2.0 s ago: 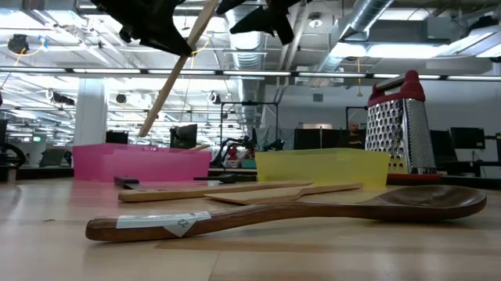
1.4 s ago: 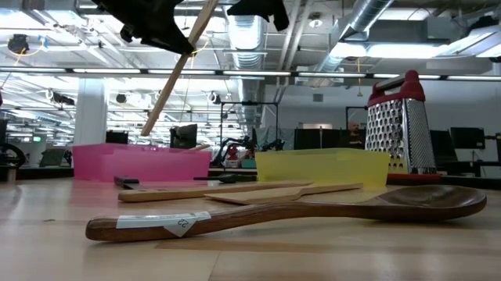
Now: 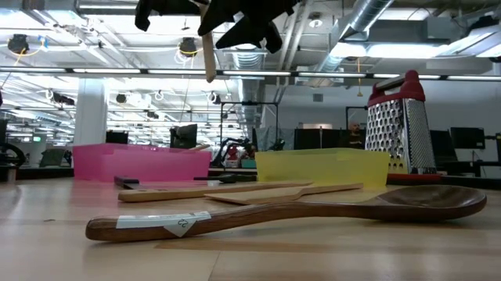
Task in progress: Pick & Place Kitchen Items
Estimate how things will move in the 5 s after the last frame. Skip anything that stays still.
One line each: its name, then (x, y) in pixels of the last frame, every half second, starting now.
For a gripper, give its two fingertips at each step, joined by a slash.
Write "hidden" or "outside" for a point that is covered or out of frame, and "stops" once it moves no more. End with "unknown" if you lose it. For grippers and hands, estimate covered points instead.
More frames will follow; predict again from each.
light wooden fork: (205, 17) (211, 17) (257, 8) (347, 15) (425, 16) hidden hidden hidden hidden hidden hidden
robot's left gripper: (204, 8)/(207, 3) (206, 4)/outside (206, 2)/outside outside (210, 2)/outside (210, 3)/outside stops
robot's right gripper: (200, 34)/(217, 46) (208, 41)/(211, 43) (237, 17)/(239, 19) (358, 15)/(357, 17) outside/(499, 26) outside outside stops

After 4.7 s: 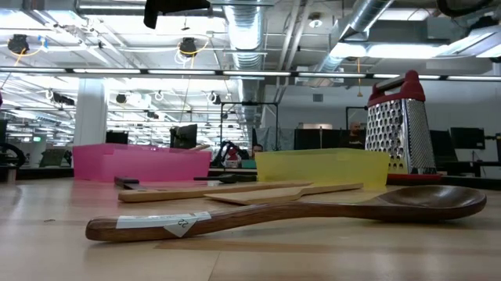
robot's left gripper: (210, 4)/outside (210, 5)/outside (210, 6)/outside (209, 6)/outside (209, 6)/outside (209, 6)/outside (209, 6)/outside (211, 4)/outside (212, 3)/outside (210, 10)/outside (199, 12)/outside
robot's right gripper: outside outside outside outside outside outside outside outside outside (306, 12)/(302, 36) (336, 113)/(319, 128)

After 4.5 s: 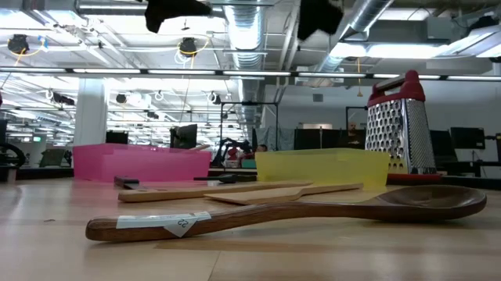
dark wooden spoon with white label: (288, 212) (288, 212) (288, 212) (287, 211) (285, 200) (284, 176) (273, 143) (278, 55) hidden hidden hidden
robot's left gripper: (210, 10)/outside (199, 12)/outside outside outside (133, 25)/(133, 25) (135, 46)/(135, 46) (112, 18)/(112, 18) (104, 30)/(104, 30) (116, 40)/(115, 39) stops
robot's right gripper: (306, 12)/(302, 36) (336, 113)/(319, 128) (342, 167)/(313, 172) (376, 231)/(333, 220) (338, 225)/(328, 219) (316, 204)/(313, 203) (303, 174)/(301, 174) (268, 74)/(267, 76) outside outside outside

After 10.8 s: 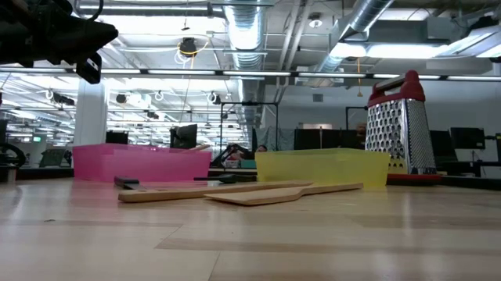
flat wooden spatula: (282, 194) (282, 194) (282, 194) (280, 193) (278, 191) (278, 191) (278, 191) (280, 191) (290, 191) (293, 191) (261, 149)
long light wooden utensil: (214, 191) (214, 191) (214, 191) (213, 191) (211, 190) (211, 190) (211, 190) (210, 190) (204, 189) stops
robot's left gripper: (116, 33)/(115, 32) (116, 33)/(115, 33) (116, 34)/(116, 33) (117, 36)/(117, 35) (117, 35)/(117, 34) (117, 34)/(117, 33) (117, 33)/(117, 32) (117, 33)/(117, 32) (117, 32)/(117, 31) (117, 27)/(116, 27) (117, 23)/(116, 22)
robot's right gripper: outside outside (320, 32)/(310, 46) (339, 190)/(309, 187) (331, 164)/(307, 168) (288, 157)/(268, 154) (305, 182)/(283, 176) (303, 199)/(284, 191) (303, 199)/(295, 196) (301, 199)/(294, 196) (264, 162)/(259, 162)

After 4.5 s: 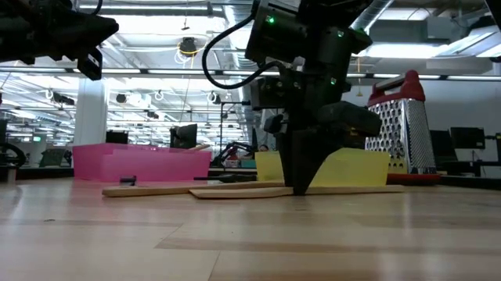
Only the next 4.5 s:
flat wooden spatula: (293, 191) (261, 149) (255, 20) hidden hidden hidden (265, 9) (262, 7) hidden hidden
robot's left gripper: (117, 27)/(116, 27) (117, 23)/(116, 22) (122, 25)/(121, 24) (122, 23)/(121, 22) (121, 22)/(121, 21) (121, 21)/(121, 21) (122, 20)/(121, 19) (122, 19)/(122, 19) (131, 15)/(124, 1) outside
robot's right gripper: (301, 199)/(294, 196) (264, 162)/(259, 162) outside/(210, 5) outside outside outside outside outside outside outside

